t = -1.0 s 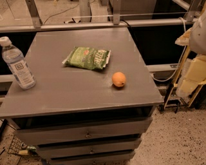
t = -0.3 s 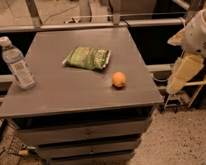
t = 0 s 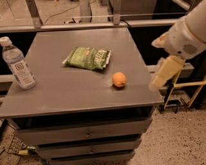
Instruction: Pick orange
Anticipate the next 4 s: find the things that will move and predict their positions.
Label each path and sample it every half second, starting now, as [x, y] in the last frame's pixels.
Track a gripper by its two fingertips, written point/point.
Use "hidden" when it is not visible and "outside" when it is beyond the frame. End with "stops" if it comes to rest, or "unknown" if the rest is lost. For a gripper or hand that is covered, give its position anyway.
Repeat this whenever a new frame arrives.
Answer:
orange: [119, 80] [119, 80] [119, 80] [119, 80] [119, 80] [119, 80] [119, 79] [117, 73] [116, 68]
robot gripper: [152, 89]/[152, 44] [129, 90]/[131, 50] [119, 91]/[122, 55] [115, 93]/[121, 60] [114, 94]/[121, 63] [116, 93]/[122, 66] [116, 89]/[119, 73] [115, 83]/[118, 67] [115, 77]/[117, 61]

